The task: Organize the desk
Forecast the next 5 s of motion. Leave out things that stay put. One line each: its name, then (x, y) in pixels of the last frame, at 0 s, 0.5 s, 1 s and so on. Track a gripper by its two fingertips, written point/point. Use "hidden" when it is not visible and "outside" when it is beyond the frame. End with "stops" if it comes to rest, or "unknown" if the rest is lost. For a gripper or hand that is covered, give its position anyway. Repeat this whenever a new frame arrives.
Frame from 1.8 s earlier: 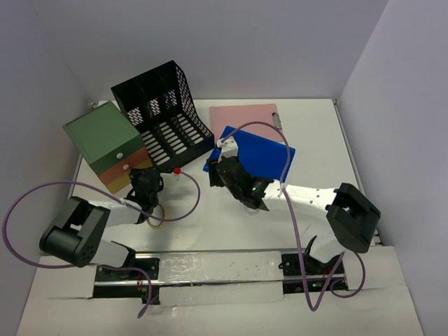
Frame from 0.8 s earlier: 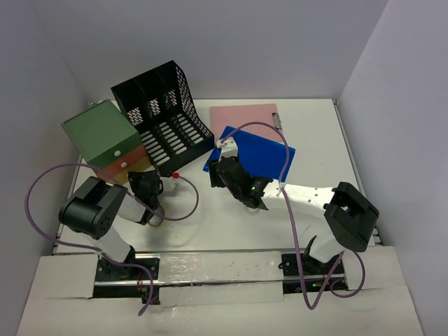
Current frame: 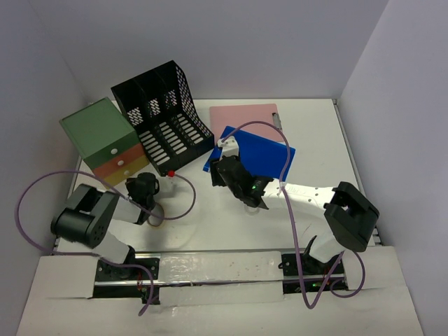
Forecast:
robot's left gripper: (130, 178)/(130, 178) (132, 175)/(133, 176) (128, 172)/(133, 177) (126, 171)/(131, 181) (132, 172)/(140, 178) (130, 177)/(132, 188) (138, 174)/(133, 184) (136, 171)/(130, 182) (135, 162)/(128, 173) (131, 167)/(126, 180) (127, 170)/(125, 181)
robot's right gripper: (213, 171)/(227, 167) (215, 171)/(229, 167) (216, 170)/(229, 166) (215, 171)/(228, 167) (214, 171)/(228, 167) (216, 169)/(230, 164) (218, 169)/(232, 162) stops

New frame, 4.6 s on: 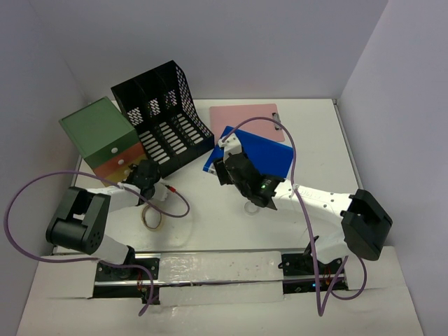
yellow drawer: (120, 165) (120, 164) (119, 165) (121, 171) (127, 183) stops
large beige tape roll: (153, 218) (153, 218) (153, 218) (153, 218) (153, 218) (153, 218) (153, 218) (153, 218) (154, 217) (153, 205) (137, 177)
robot's left gripper: (131, 168)/(125, 181) (127, 170)/(126, 181) (127, 175)/(128, 184) (130, 181)/(132, 190) (136, 191)/(140, 202) (141, 187)/(147, 199) (144, 203)/(149, 212) (149, 200)/(153, 210) (151, 206)/(151, 207) (151, 192)/(151, 192) (123, 167)/(123, 167)
robot's right gripper: (220, 168)/(233, 162) (220, 167)/(234, 161) (223, 165)/(237, 159) (226, 163)/(241, 157) (230, 163)/(244, 157) (231, 165)/(246, 159) (232, 169)/(247, 164) (233, 170)/(248, 165) (234, 171)/(249, 166) (241, 179)/(256, 175) (253, 189)/(268, 188)

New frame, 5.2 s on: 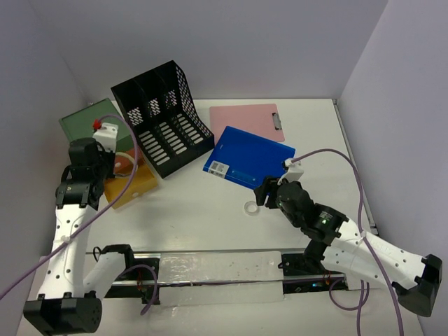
large beige tape roll: (122, 165) (119, 169) (122, 165) (125, 170) (133, 183) (132, 188) stops
small clear tape roll: (251, 208) (251, 208) (251, 208) (251, 208) (251, 208) (251, 208) (250, 208) (235, 198) (185, 168) (160, 171) (150, 168)
robot's left gripper: (107, 162)/(107, 162) (100, 169)/(100, 169) (103, 162)/(103, 162) (109, 169)/(109, 169) (120, 178)/(120, 178) (120, 179)/(130, 182) (123, 174)/(133, 178) (131, 166)/(140, 172) (146, 161)/(157, 173) (152, 169)/(163, 179) (156, 168)/(158, 170)
robot's right gripper: (255, 188)/(270, 188) (247, 186)/(262, 185) (247, 182)/(261, 182) (245, 185)/(260, 185) (247, 188)/(262, 188) (252, 200)/(261, 200) (252, 210)/(259, 210) (249, 203)/(249, 203) (190, 160)/(190, 160) (168, 166)/(168, 166) (163, 167)/(163, 167)

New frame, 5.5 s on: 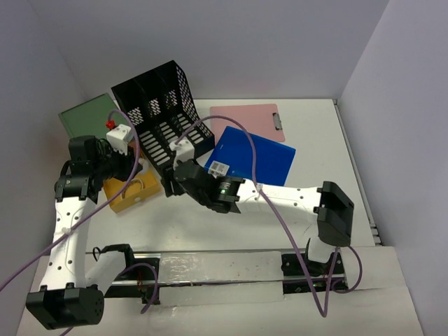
yellow drawer: (131, 187) (131, 187) (131, 187) (131, 187) (131, 187) (131, 187) (129, 184) (125, 178) (122, 173) (118, 167) (117, 164)
large beige tape roll: (132, 190) (132, 190) (132, 191) (132, 191) (132, 191) (132, 191) (130, 188) (126, 182) (124, 178) hidden hidden
robot's left gripper: (139, 165)/(142, 166) (120, 174)/(124, 175) (122, 173)/(125, 174) (123, 175)/(134, 180) (126, 163)/(138, 169) (145, 197)/(151, 202) (138, 201)/(143, 205) (127, 185)/(133, 190) (119, 178)/(128, 183) (114, 176)/(126, 183) (108, 174)/(123, 182)
robot's right gripper: (162, 180)/(177, 173) (209, 193)/(224, 189) (213, 192)/(228, 190) (216, 191)/(231, 188) (217, 190)/(232, 187) (216, 189)/(231, 186) (217, 189)/(231, 186) (219, 186)/(234, 184) (223, 185)/(238, 183) (225, 183)/(240, 181) (226, 181)/(240, 179)

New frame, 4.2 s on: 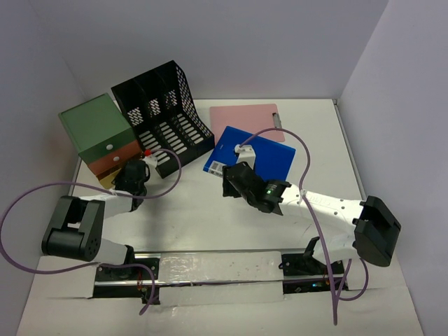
blue folder: (251, 162) (251, 162) (251, 162) (251, 162) (251, 162) (251, 162) (251, 160) (250, 158) (250, 156) (258, 150) (258, 149)
robot's left gripper: (117, 176)/(127, 182) (109, 175)/(123, 182) (107, 173)/(123, 181) (110, 171)/(128, 178) (115, 173)/(134, 180) (117, 175)/(135, 182) (118, 175)/(136, 182) (119, 174)/(137, 181) (124, 165)/(141, 174) (185, 135)/(192, 161) (247, 160)/(245, 182)
robot's right gripper: (224, 184)/(239, 182) (225, 181)/(240, 180) (226, 181)/(240, 179) (237, 177)/(253, 178) (279, 187)/(289, 197) (276, 187)/(282, 195) (273, 191)/(276, 195) (269, 189)/(271, 192) (268, 188)/(268, 188) (274, 176)/(274, 176) (273, 173)/(273, 173)

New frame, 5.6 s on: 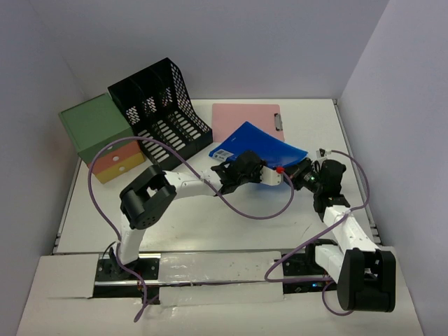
blue folder: (258, 150) (257, 131) (211, 87) (129, 47) (110, 53) (118, 65) (127, 77) (132, 87) (133, 90) (129, 88) (126, 90)
robot's left gripper: (254, 163)/(254, 168) (257, 151)/(257, 151) (215, 91)/(216, 91) (133, 62)/(133, 62) (120, 82)/(120, 81) (133, 88)/(133, 88) (133, 96)/(134, 96) (142, 106)/(142, 106) (139, 109)/(139, 109) (134, 101)/(134, 101) (131, 107)/(131, 107)
robot's right gripper: (274, 170)/(274, 170) (290, 148)/(295, 154) (306, 126)/(314, 132) (286, 130)/(295, 135) (286, 130)/(296, 135) (286, 131)/(296, 136) (285, 132)/(295, 138) (286, 133)/(296, 139) (288, 134)/(299, 139) stops

